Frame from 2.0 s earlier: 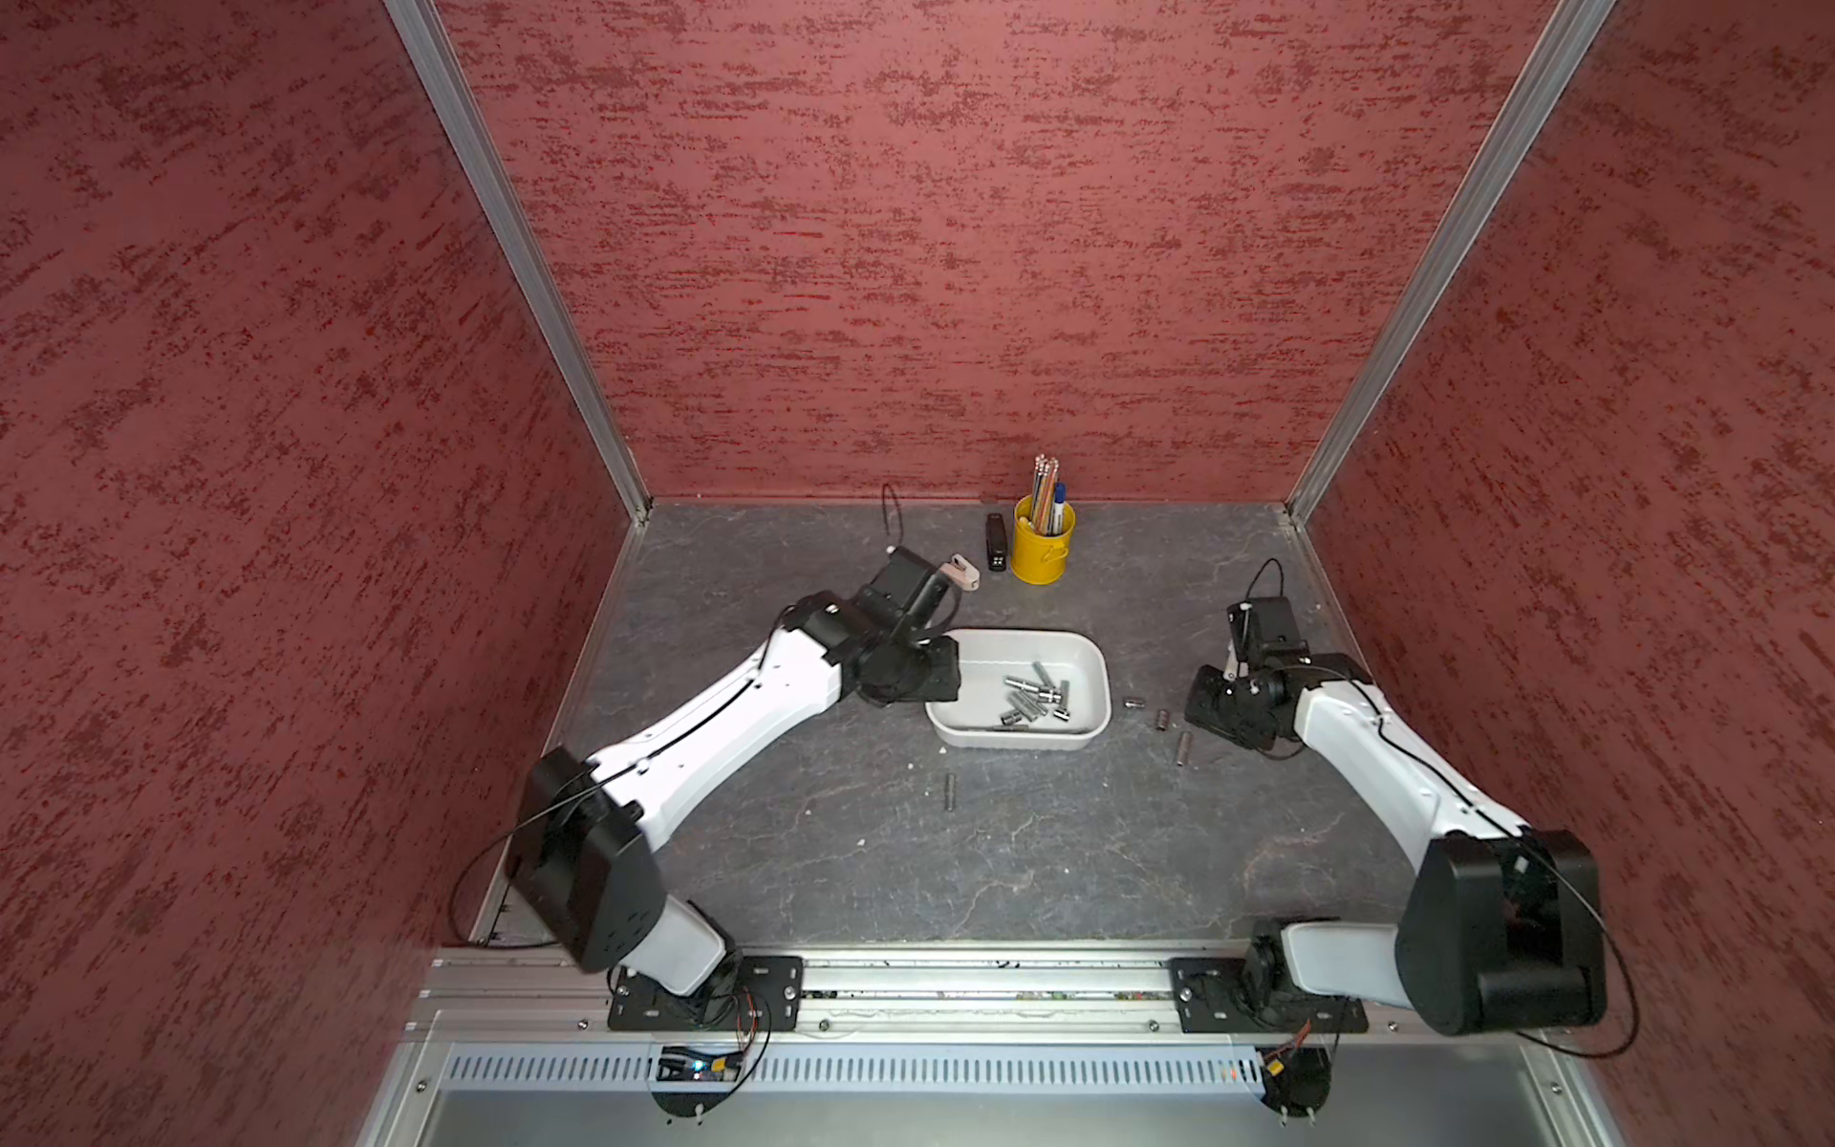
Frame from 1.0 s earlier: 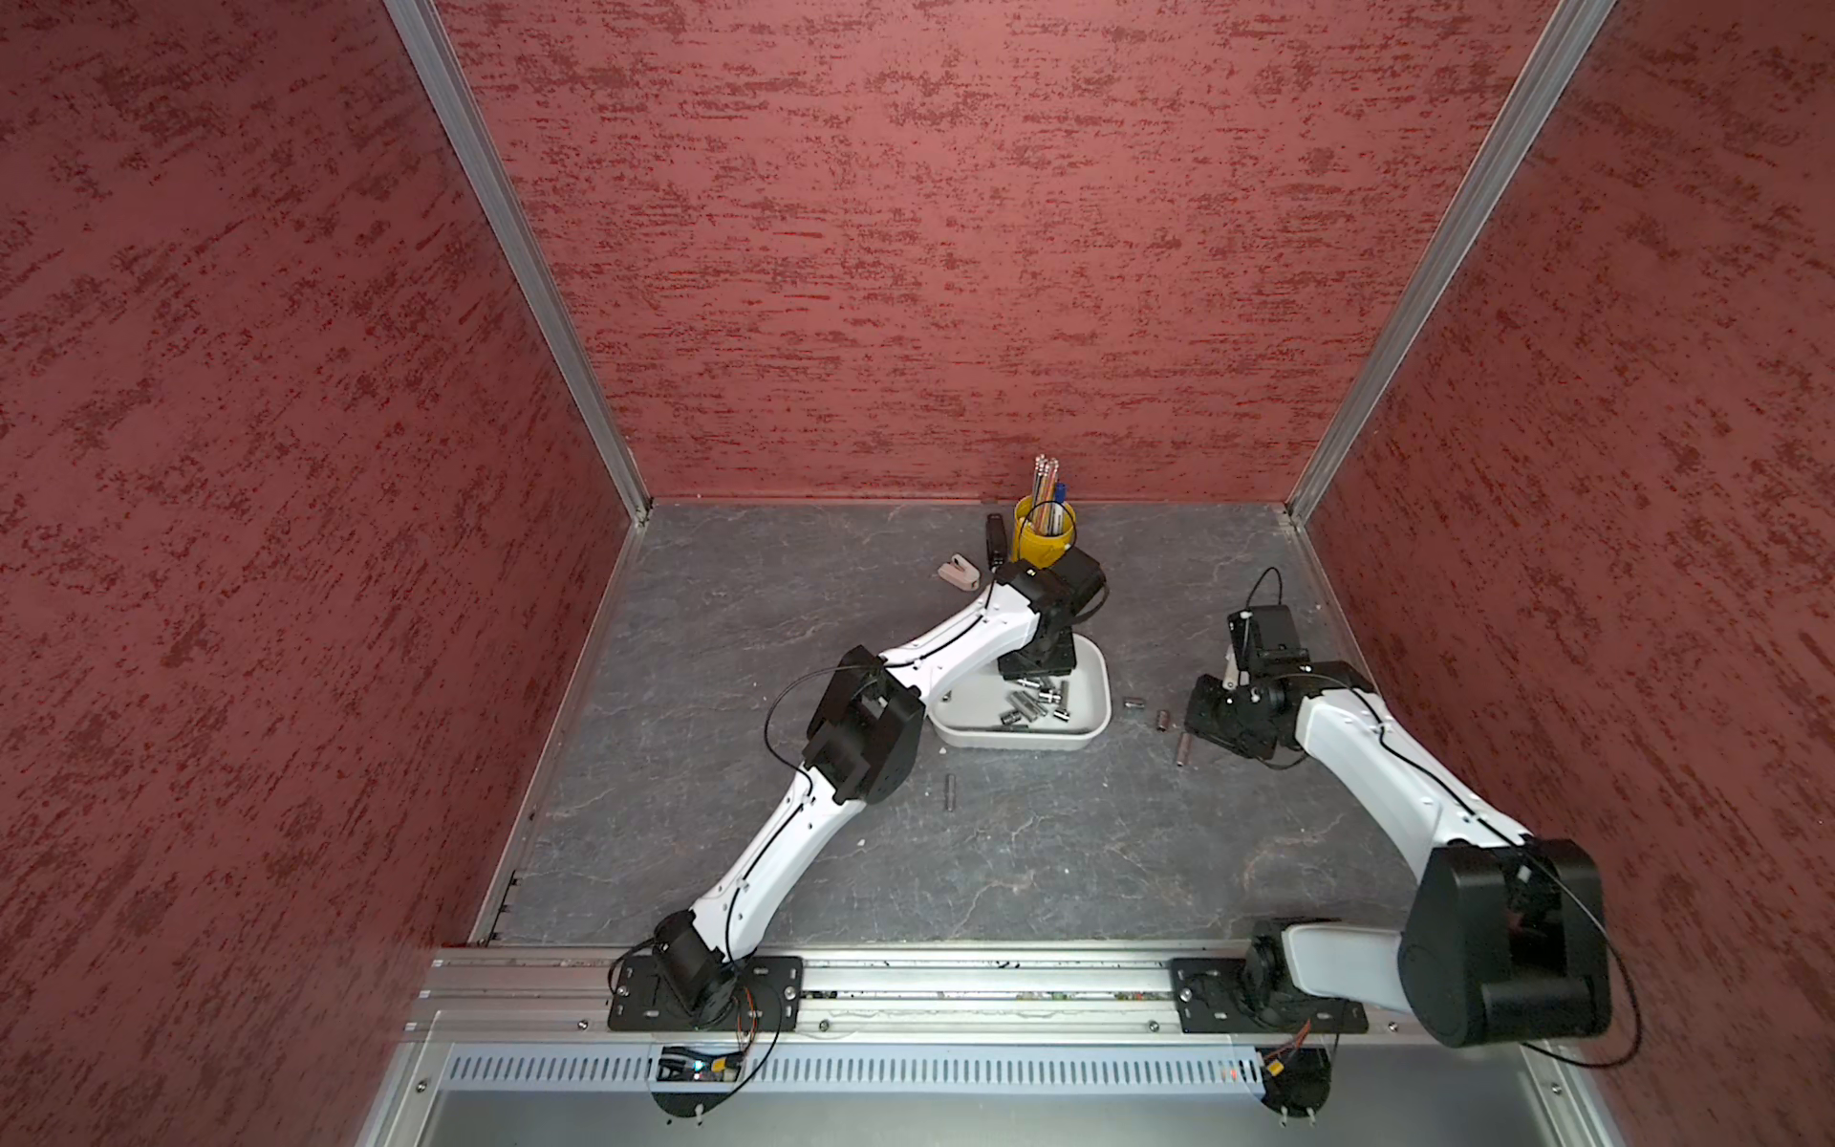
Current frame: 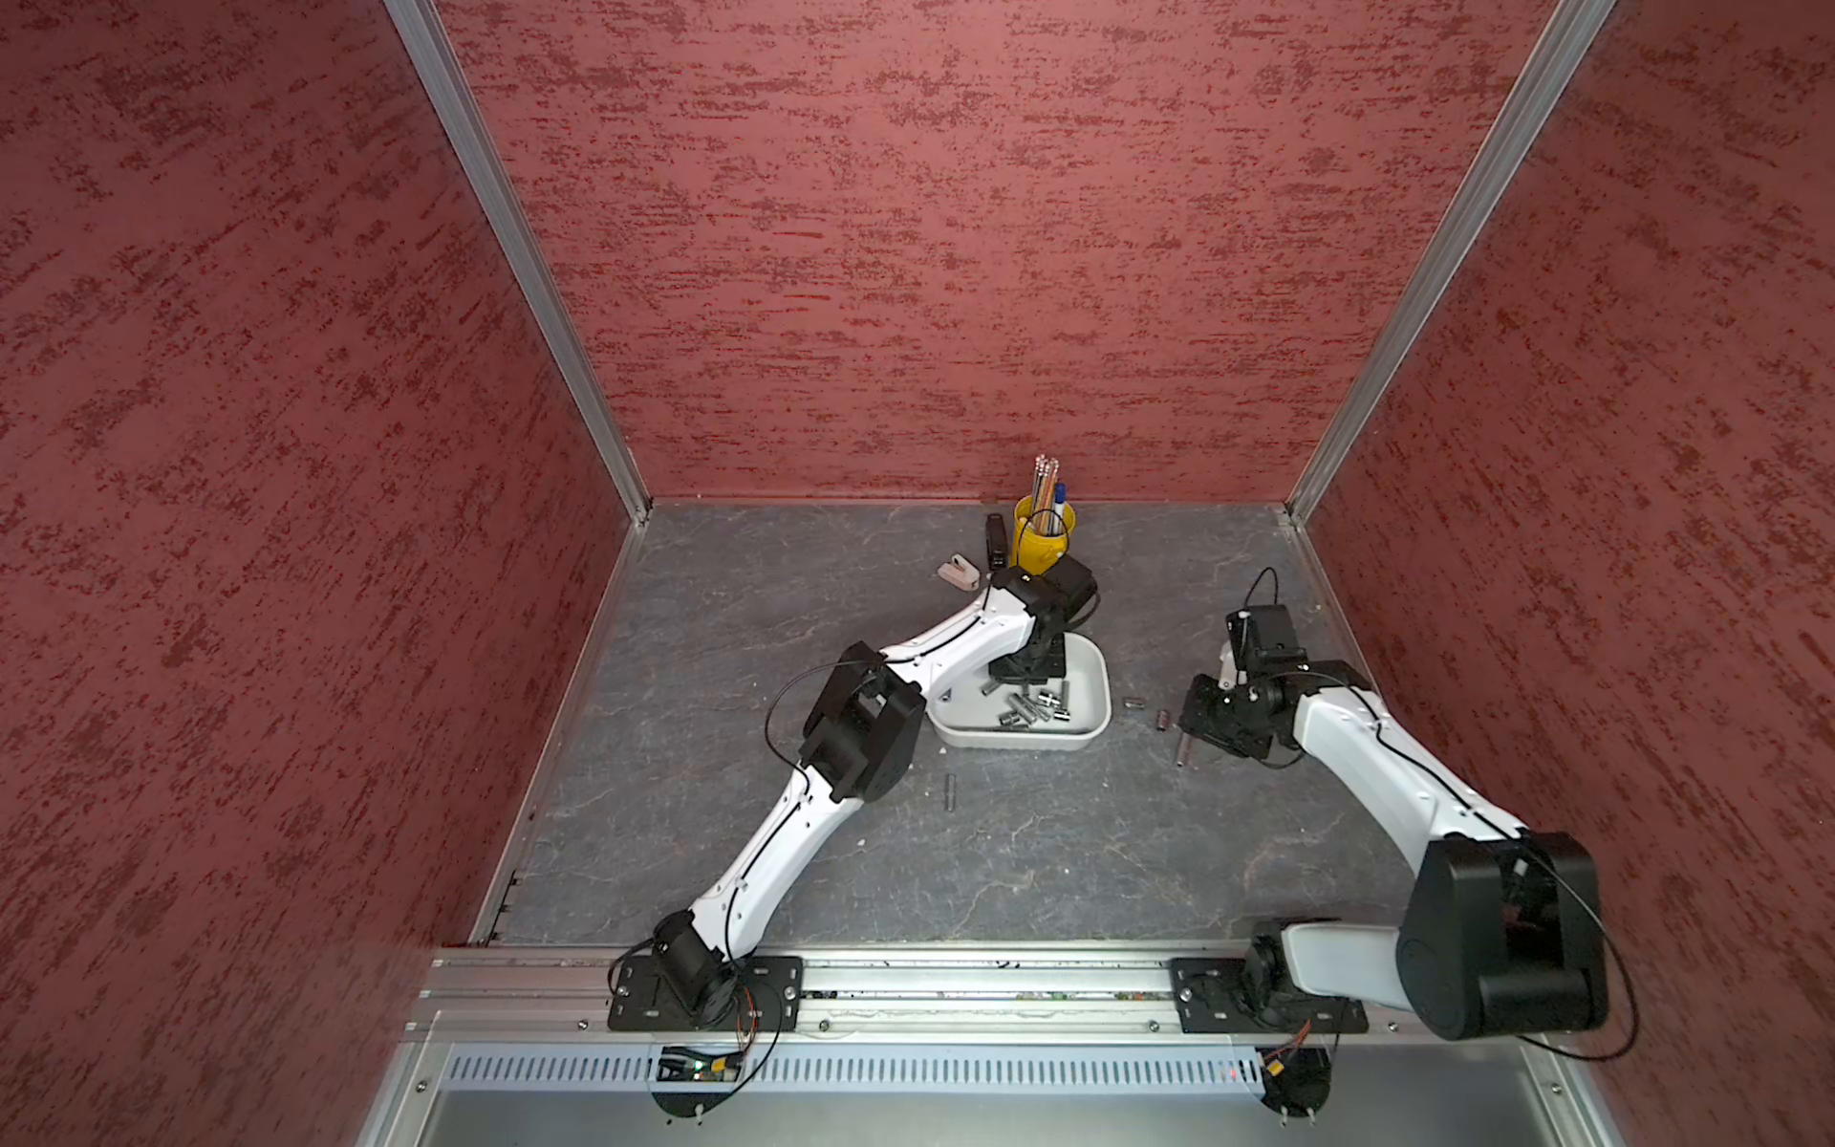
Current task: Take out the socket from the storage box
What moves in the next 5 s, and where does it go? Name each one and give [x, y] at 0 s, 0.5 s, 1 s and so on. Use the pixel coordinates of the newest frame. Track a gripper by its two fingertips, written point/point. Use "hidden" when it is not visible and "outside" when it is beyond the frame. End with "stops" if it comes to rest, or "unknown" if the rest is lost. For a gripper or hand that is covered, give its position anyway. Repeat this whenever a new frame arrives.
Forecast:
slim metal socket: [1021, 682] [1015, 657] [997, 712] [979, 767] [972, 789] stops
robot's left gripper: [1022, 676]/[1027, 676] [1016, 647]/[1022, 647] [977, 755]/[983, 755] [973, 780]/[979, 780] [972, 784]/[978, 784] [966, 790]/[986, 789] [970, 744]/[1007, 744] [815, 734]/[852, 723] [792, 740]/[831, 729] stops
robot's right gripper: [1181, 721]/[1205, 732] [1180, 720]/[1204, 731] [1179, 719]/[1202, 730] [1179, 717]/[1201, 728] [1179, 717]/[1201, 728] [1178, 717]/[1201, 728] [1152, 701]/[1176, 708] [987, 662]/[1010, 660] [981, 669]/[1006, 670] [976, 678]/[1004, 681] [976, 673]/[985, 674]

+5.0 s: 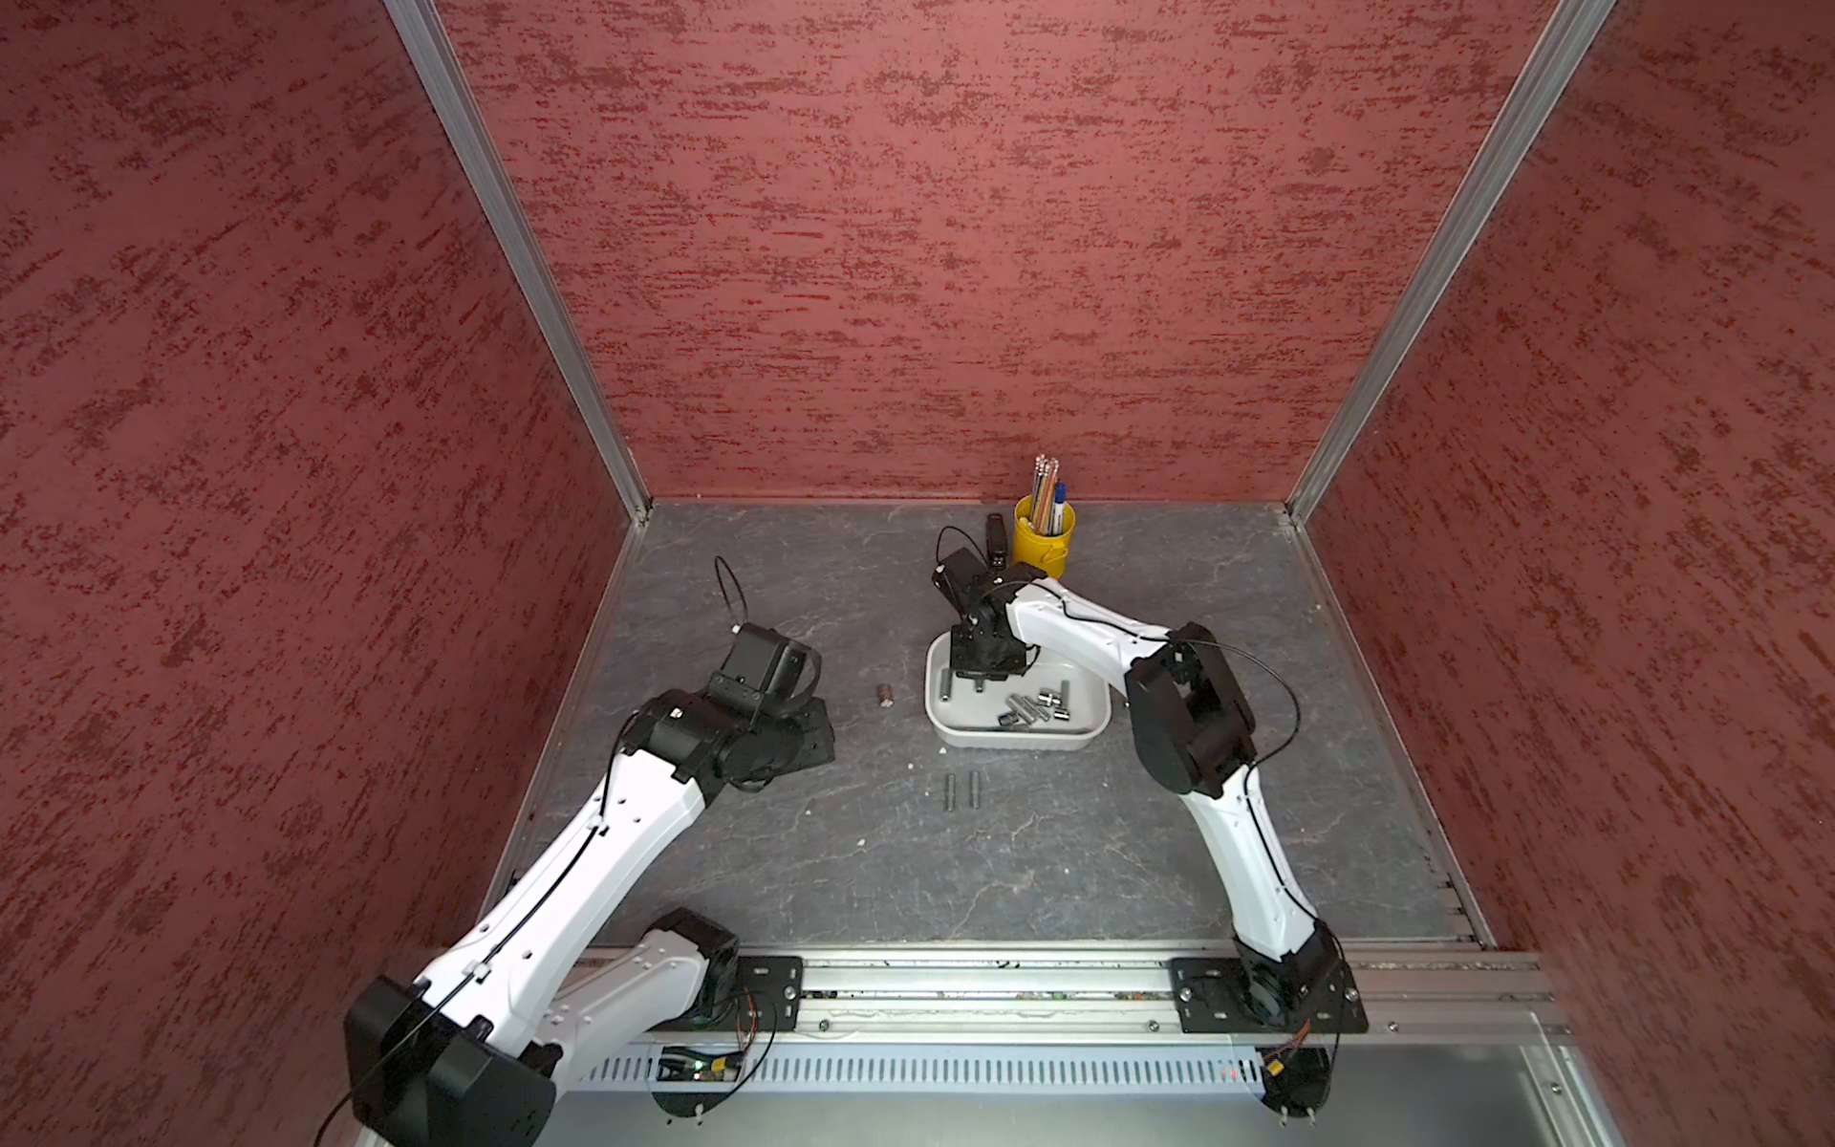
long metal socket: [981, 682] [987, 680] [998, 677] hidden hidden hidden hidden [854, 723] stops
robot's left gripper: [794, 746]/[831, 737] [792, 743]/[829, 733] [791, 745]/[829, 734] [791, 746]/[829, 735] [776, 738]/[814, 726] [770, 736]/[809, 724] [770, 736]/[809, 724] [771, 737]/[810, 724] [772, 737]/[811, 725] [831, 712]/[867, 706] [967, 671]/[996, 672]
robot's right gripper: [976, 673]/[985, 674] [976, 654]/[985, 655] [1002, 704]/[1012, 706] [980, 773]/[990, 773] [882, 758]/[892, 757] [830, 724]/[840, 723] [854, 718]/[864, 717] [852, 717]/[870, 715] [844, 709]/[869, 705] [947, 620]/[972, 621] [1129, 709]/[1153, 716]

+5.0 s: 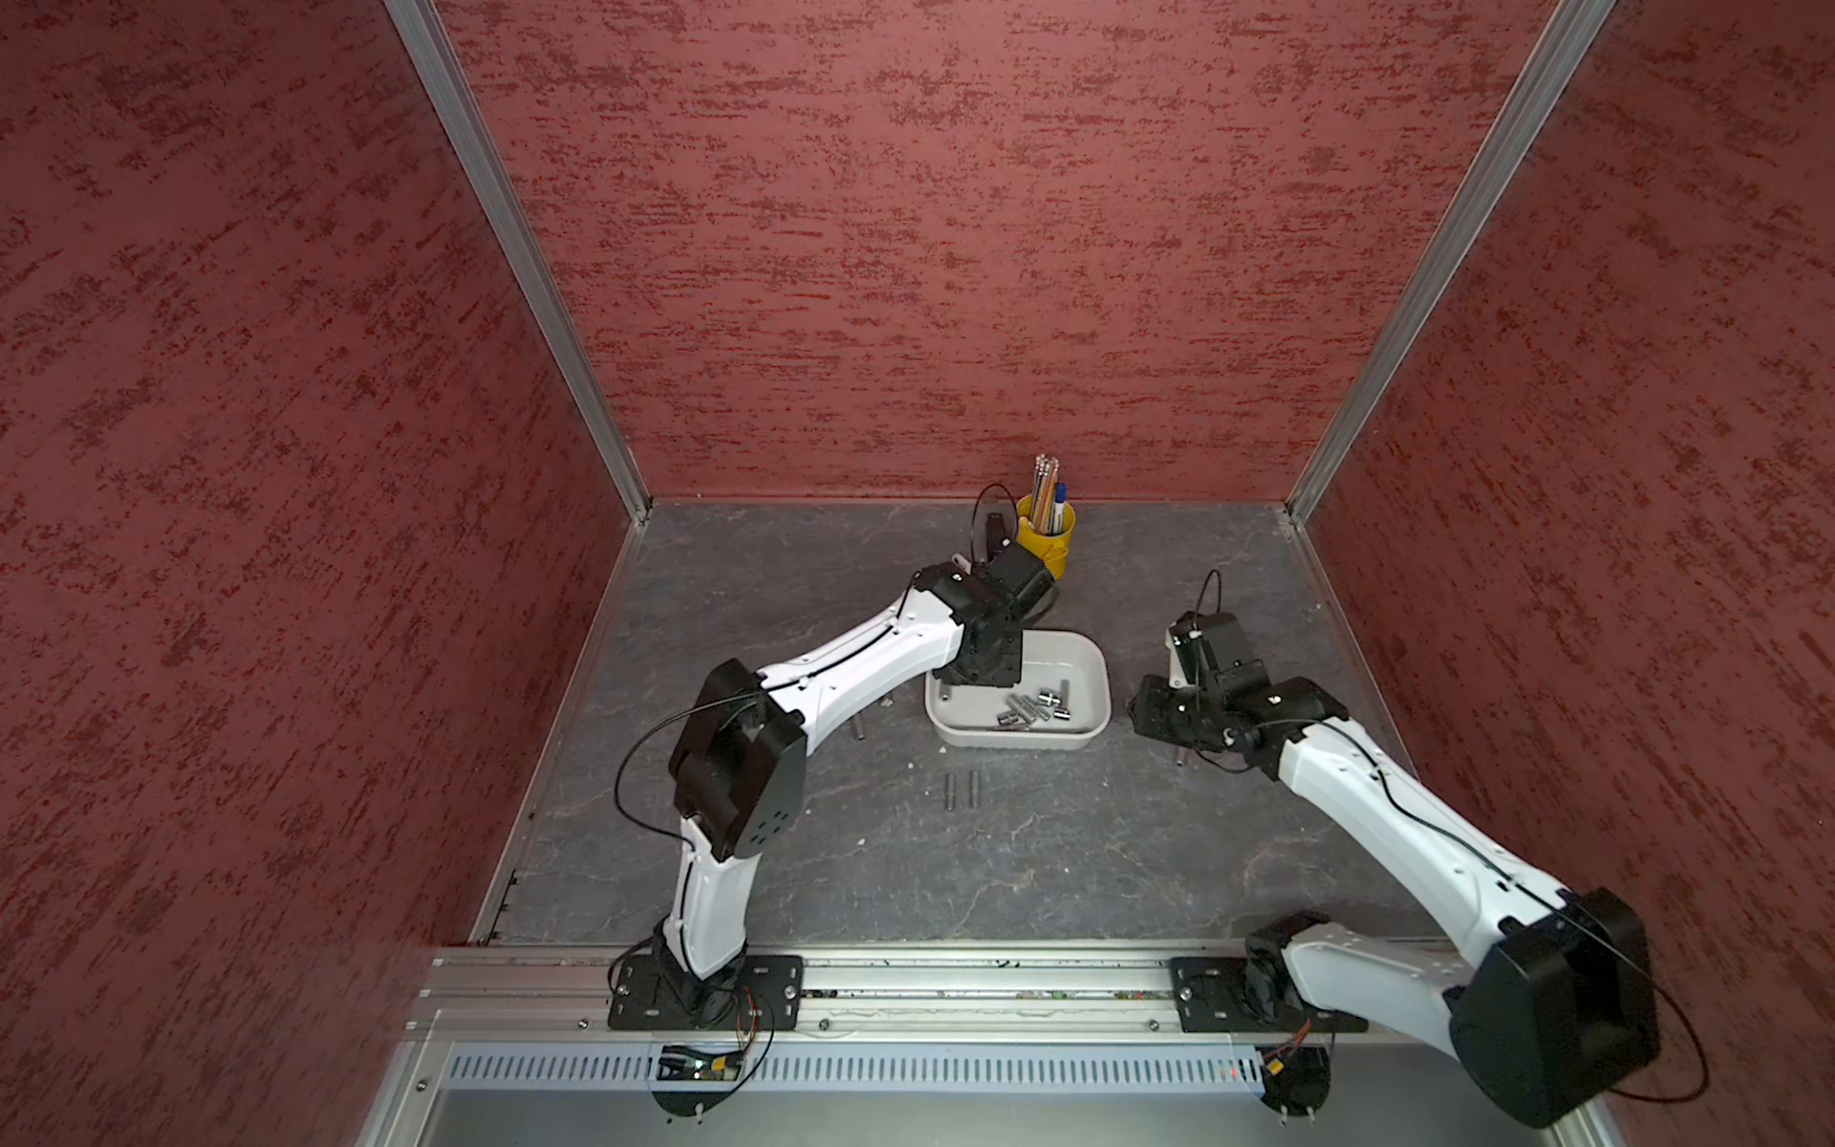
long metal socket: [946, 685] [948, 686] [951, 688] [952, 688] [958, 662] [823, 737] stops
robot's left gripper: [967, 671]/[996, 672] [939, 675]/[962, 675] [942, 678]/[961, 678] [948, 678]/[958, 677] [952, 644]/[963, 643] [822, 727]/[833, 723] [818, 740]/[828, 736] [818, 740]/[842, 731] [809, 717]/[844, 703] [800, 716]/[838, 704] [794, 728]/[835, 716]
robot's right gripper: [1129, 709]/[1153, 716] [1121, 719]/[1145, 726] [1115, 718]/[1138, 725] [1112, 717]/[1135, 723] [1120, 716]/[1144, 721] [1110, 704]/[1134, 707] [1107, 706]/[1130, 709] [1104, 704]/[1127, 707] [1079, 680]/[1102, 681] [1031, 678]/[1051, 673] [1035, 689]/[1056, 681]

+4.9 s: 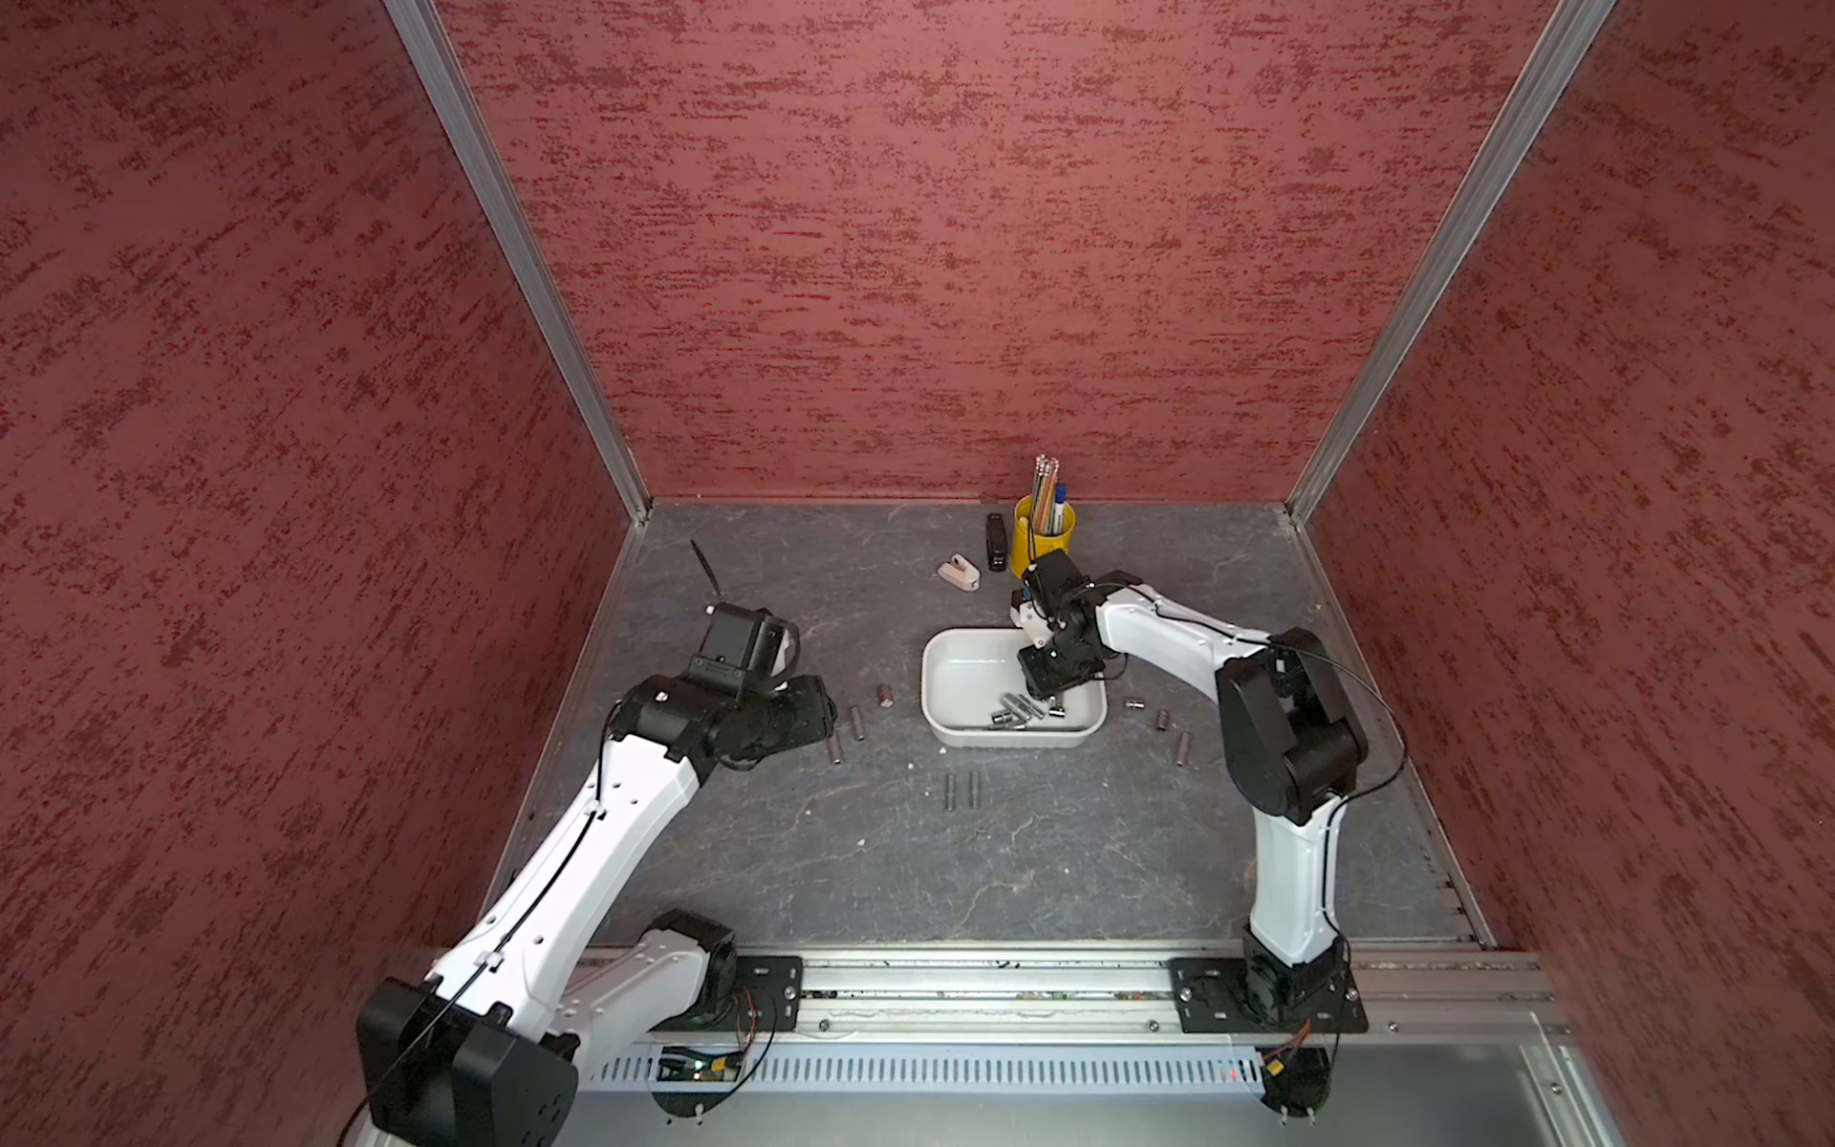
stubby wide metal socket: [1044, 694] [1044, 694] [1097, 689] [1150, 684] [1202, 744] [1208, 763] stops
robot's left gripper: [794, 725]/[835, 713] [795, 729]/[835, 718] [794, 730]/[835, 718] [792, 732]/[833, 720] [793, 733]/[834, 721] [794, 733]/[835, 722] [795, 734]/[837, 723] [855, 707]/[899, 703] [1005, 669]/[1045, 669] [1040, 683]/[1077, 685] [1031, 691]/[1064, 694]
robot's right gripper: [1034, 690]/[1054, 682] [1041, 692]/[1054, 687] [1041, 679]/[1055, 676] [1113, 647]/[1129, 650] [1211, 740]/[1227, 748] [1202, 758]/[1218, 765] [1198, 754]/[1222, 766] [1212, 721]/[1242, 737] stops

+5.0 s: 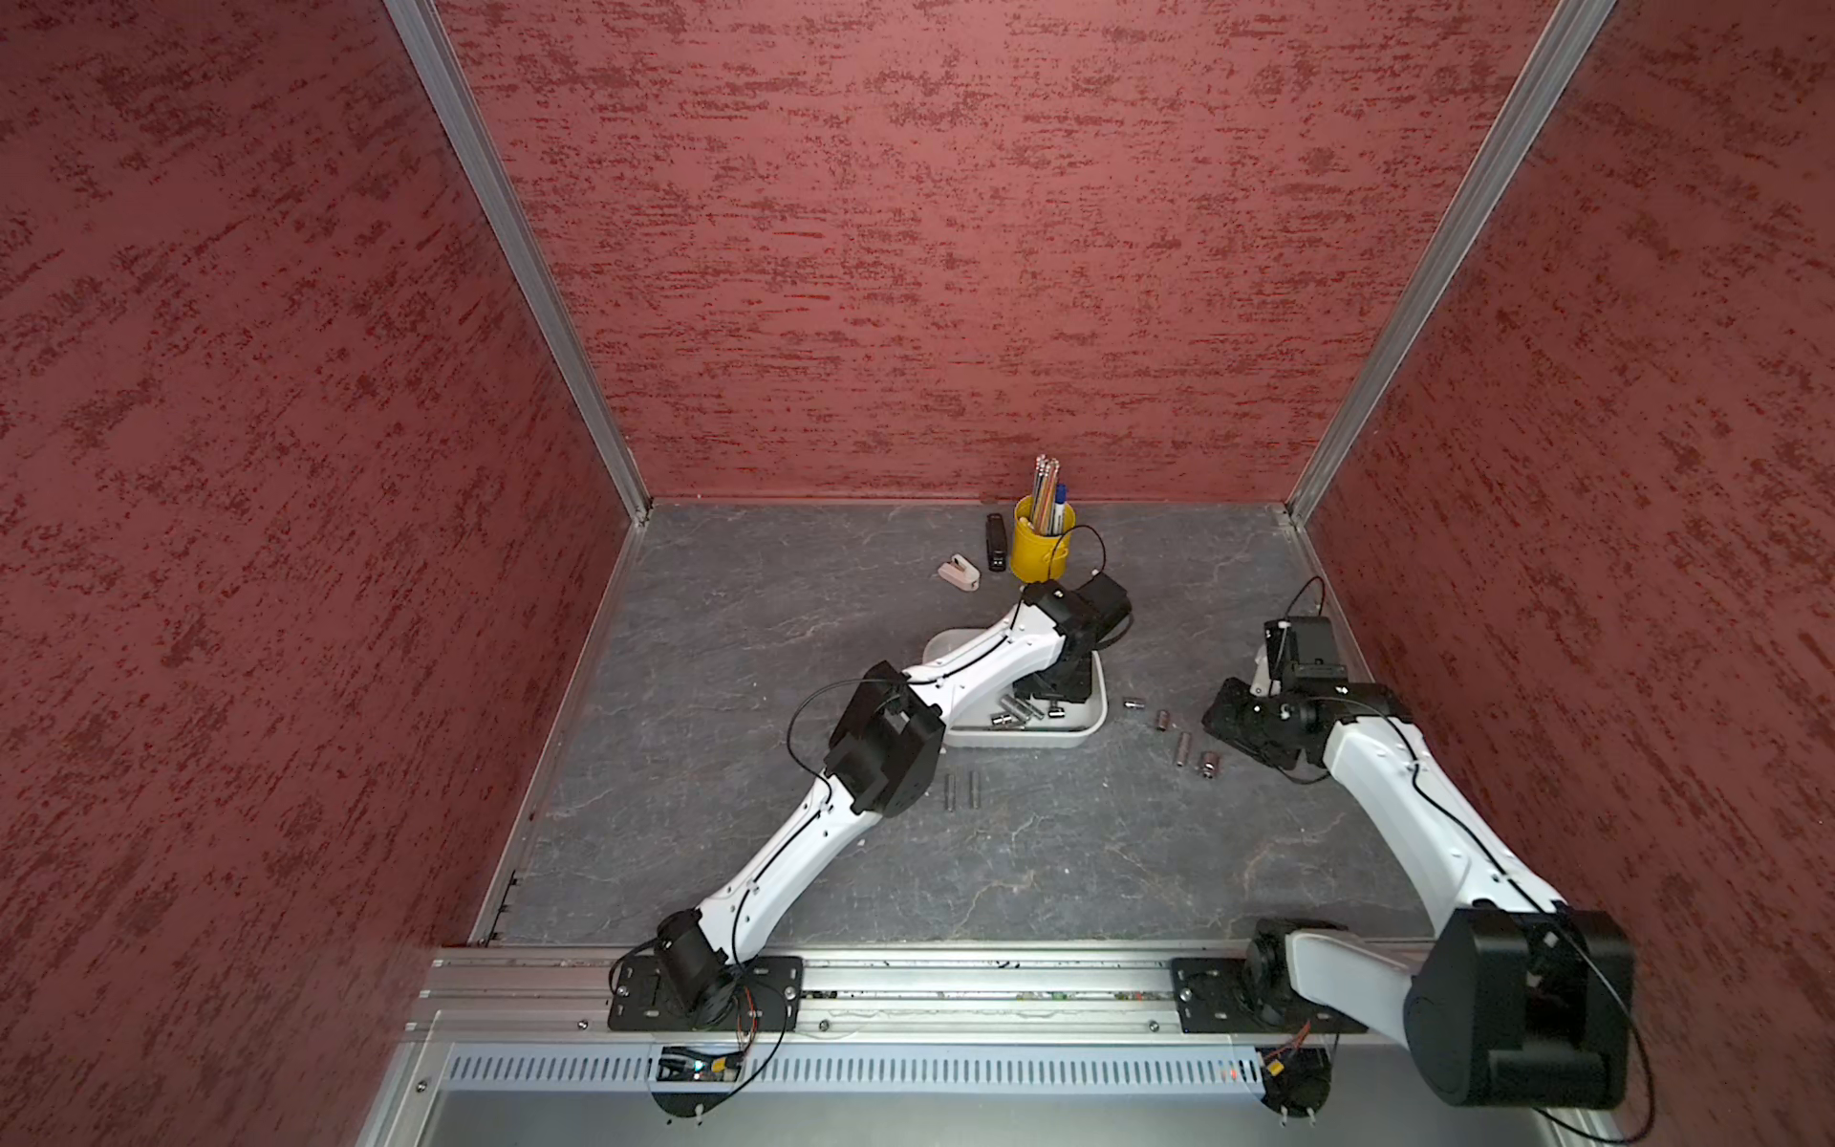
slim metal socket: [1049, 694] [1044, 691] [1027, 679] [1012, 668] hidden [1006, 794] stops
robot's left gripper: [1031, 691]/[1064, 694] [1041, 688]/[1048, 688] [1045, 667]/[1051, 668] [1000, 667]/[1008, 667] [985, 775]/[993, 776] [1002, 792]/[1009, 792] [997, 791]/[1010, 792] [992, 787]/[1016, 788] [947, 739]/[980, 738] [795, 739]/[831, 727] [781, 749]/[818, 736]
robot's right gripper: [1205, 718]/[1234, 734] [1202, 720]/[1230, 735] [1201, 721]/[1228, 736] [1200, 720]/[1227, 735] [1197, 720]/[1224, 735] [1196, 720]/[1223, 735] [1196, 720]/[1223, 735] [1195, 720]/[1222, 735] [1168, 708]/[1195, 719] [1008, 687]/[1039, 680] [982, 732]/[1014, 716]

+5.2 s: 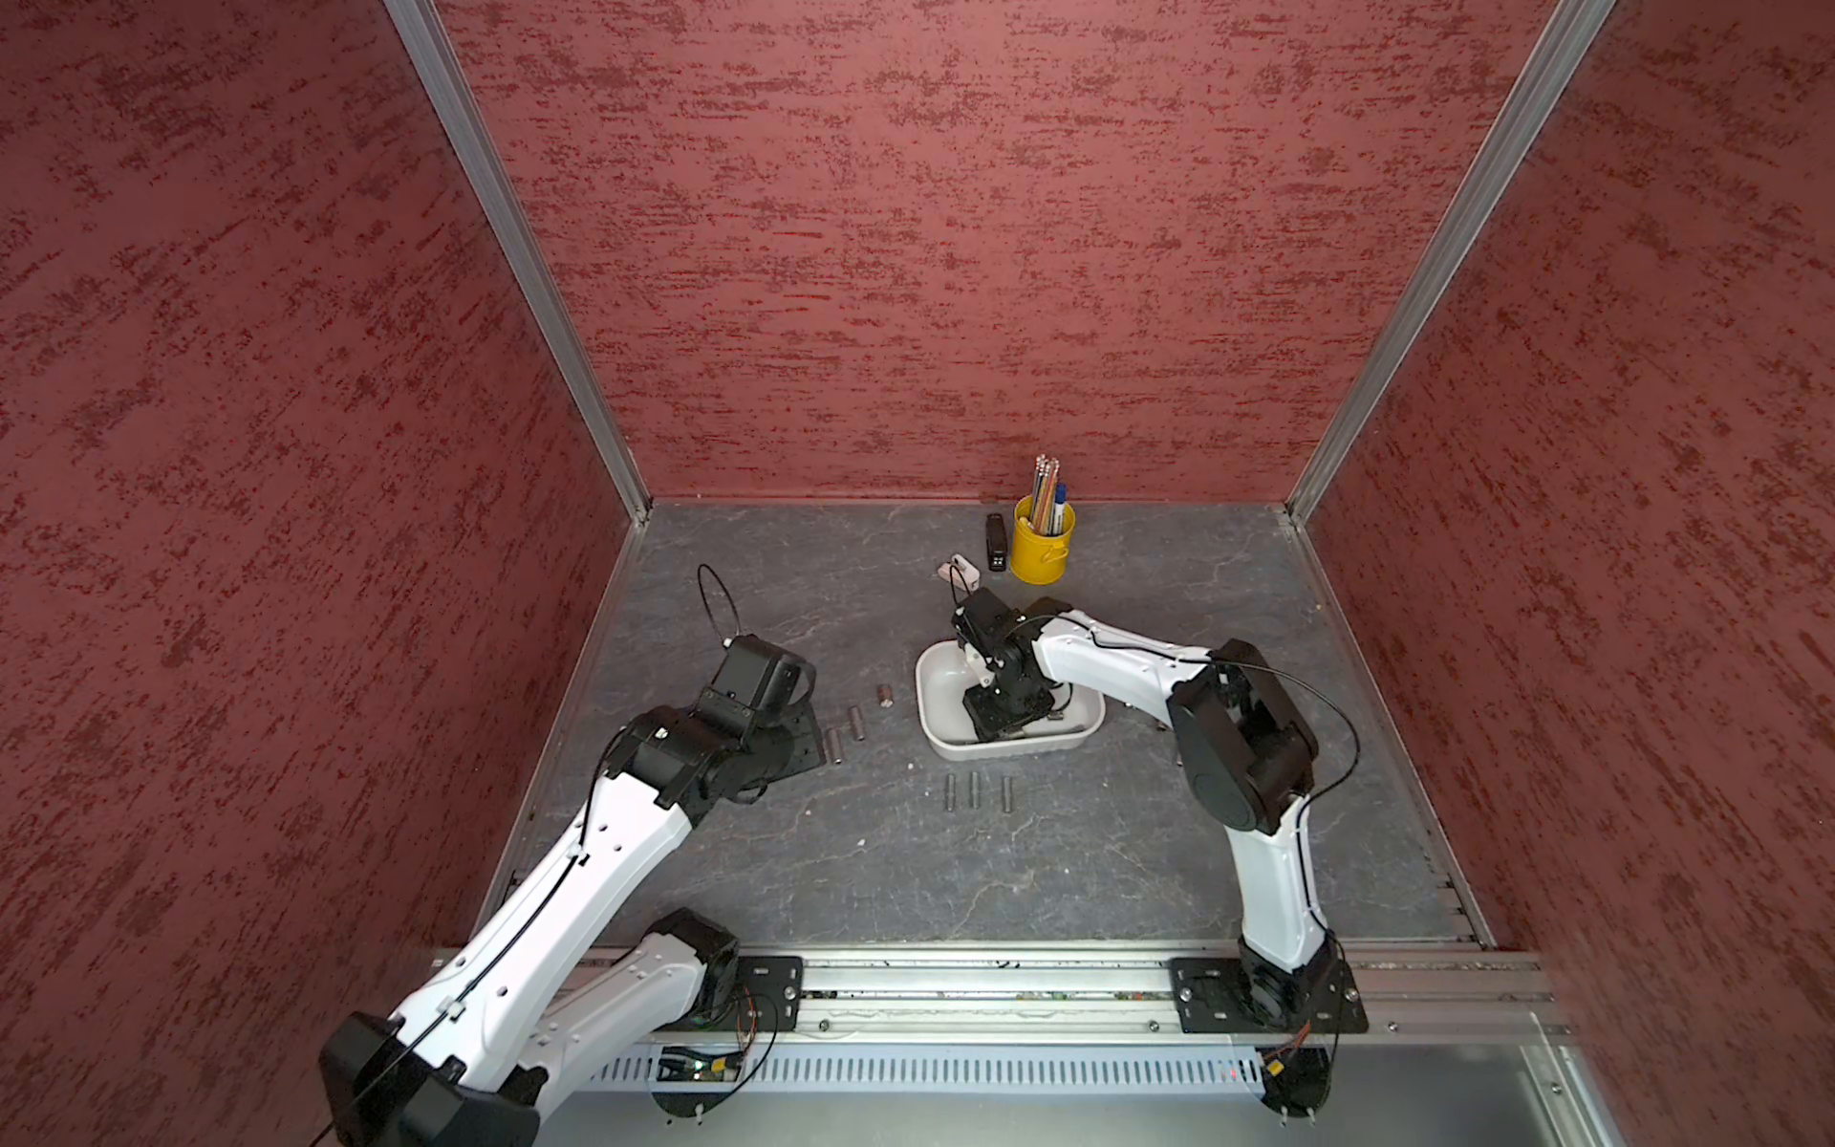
robot's right gripper: [982, 736]/[1013, 721] [987, 716]/[1002, 711] [991, 692]/[1006, 688] [998, 675]/[1014, 674] [1163, 664]/[1181, 670] [1246, 756]/[1263, 767] [1242, 763]/[1260, 774] [1228, 771]/[1252, 786] [1227, 762]/[1259, 783] [1168, 695]/[1203, 707] [1075, 674]/[1104, 674]

